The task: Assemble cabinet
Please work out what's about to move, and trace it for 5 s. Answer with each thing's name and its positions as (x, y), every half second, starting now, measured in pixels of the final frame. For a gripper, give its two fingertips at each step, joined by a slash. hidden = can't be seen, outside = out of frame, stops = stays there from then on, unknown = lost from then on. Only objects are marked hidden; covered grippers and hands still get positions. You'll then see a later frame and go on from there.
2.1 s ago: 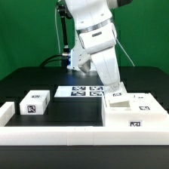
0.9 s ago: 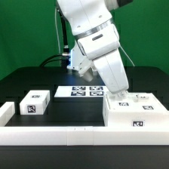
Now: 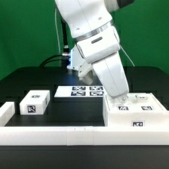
gripper: (123, 101)/(122, 97) (125, 92)/(121, 83) (121, 92)/(118, 83) (116, 81)/(124, 73) (112, 80)/(129, 71) (115, 77)/(140, 69) (119, 75)/(144, 68) (121, 74)/(146, 68) (119, 81)/(143, 76) (119, 82)/(144, 77) (111, 90)/(135, 86)

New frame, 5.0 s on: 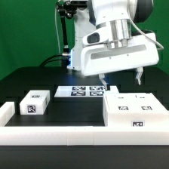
white cabinet door: (122, 103) (122, 103) (122, 103) (122, 103) (122, 103) (122, 103) (121, 103) (121, 101) (121, 94) (121, 92) (122, 92)
white cabinet body: (135, 111) (135, 111) (135, 111) (135, 111) (135, 111) (135, 111) (134, 111) (134, 109) (134, 101) (134, 98) (134, 96)
gripper: (111, 90)/(135, 86) (113, 93)/(137, 89) (112, 98)/(137, 96) (107, 100)/(132, 98) (108, 105)/(134, 103) (114, 106)/(137, 104) (121, 106)/(130, 105) (121, 105)/(130, 105) (123, 80)/(132, 78) (123, 78)/(132, 76) (124, 71)/(134, 70)

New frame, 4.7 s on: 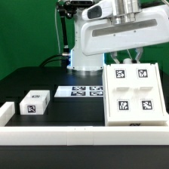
white cabinet door: (121, 91) (122, 93) (122, 93) (122, 93) (122, 81) (119, 88) (104, 97) (103, 98) (107, 99) (110, 100) (110, 101)
white cabinet body: (133, 96) (134, 96) (134, 96) (134, 96) (132, 78) (131, 82) (126, 88) (125, 90) (129, 94) (133, 97) (133, 97)
gripper: (124, 70)/(133, 69) (124, 71)/(134, 70) (124, 71)/(134, 70) (124, 71)/(134, 70) (122, 48)/(132, 46) (122, 51)/(132, 50) (113, 57)/(124, 56) (113, 61)/(123, 59) (121, 65)/(131, 64) (128, 66)/(138, 65) (119, 67)/(149, 62)

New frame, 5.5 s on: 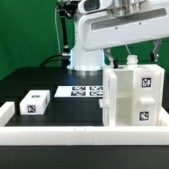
gripper: (119, 66)/(150, 62) (108, 44)/(137, 39) (107, 43)/(136, 38) (83, 50)/(110, 45) (70, 58)/(96, 54) (63, 62)/(88, 58) (42, 71)/(67, 68) (42, 72)/(67, 69) (31, 80)/(56, 79) (25, 87)/(49, 86) (23, 94)/(47, 92)

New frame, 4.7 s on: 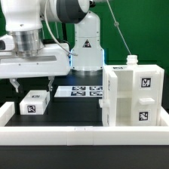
white cabinet top block: (35, 102) (35, 102) (35, 102) (34, 102) (43, 88) (58, 66) (68, 55) (88, 41) (102, 42) (127, 45) (135, 49)
gripper: (21, 91)/(45, 90) (24, 95)/(47, 94) (23, 100)/(46, 99) (23, 101)/(43, 100) (28, 94)/(48, 93) (50, 61)/(72, 59) (51, 60)/(73, 59) (75, 35)/(101, 33) (82, 41)/(108, 40) (110, 43)/(137, 42) (120, 48)/(147, 47)

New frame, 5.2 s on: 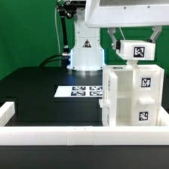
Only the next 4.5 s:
white cabinet top block: (136, 50) (134, 56) (133, 57) (133, 57) (133, 57) (133, 57) (132, 57) (132, 57) (133, 57) (134, 58)
gripper: (121, 48)/(147, 48) (118, 55)/(144, 54) (118, 56)/(144, 55) (116, 56)/(146, 56) (116, 57)/(146, 56) (115, 56)/(146, 55) (116, 56)/(144, 55) (117, 56)/(144, 56) (118, 56)/(145, 57) (122, 56)/(144, 58)

